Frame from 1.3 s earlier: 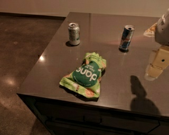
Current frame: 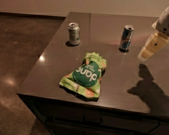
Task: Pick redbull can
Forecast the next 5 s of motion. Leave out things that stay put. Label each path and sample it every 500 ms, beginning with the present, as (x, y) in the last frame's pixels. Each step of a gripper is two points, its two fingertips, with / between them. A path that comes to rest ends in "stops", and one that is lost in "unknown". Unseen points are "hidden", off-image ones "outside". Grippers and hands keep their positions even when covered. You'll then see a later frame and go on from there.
blue and silver Red Bull can: (127, 38) (127, 38) (127, 38) (127, 38) (127, 38) (127, 38) (127, 38) (127, 38) (126, 36) (127, 32) (126, 26)
robot gripper: (141, 59)/(153, 26) (137, 50)/(154, 22) (133, 44)/(153, 21) (130, 40)/(150, 21) (128, 39)/(147, 21) (126, 39)/(146, 22) (125, 38)/(143, 23) (124, 37)/(136, 26) (124, 33)/(131, 27) (124, 29)/(130, 24) (124, 24)/(129, 18)

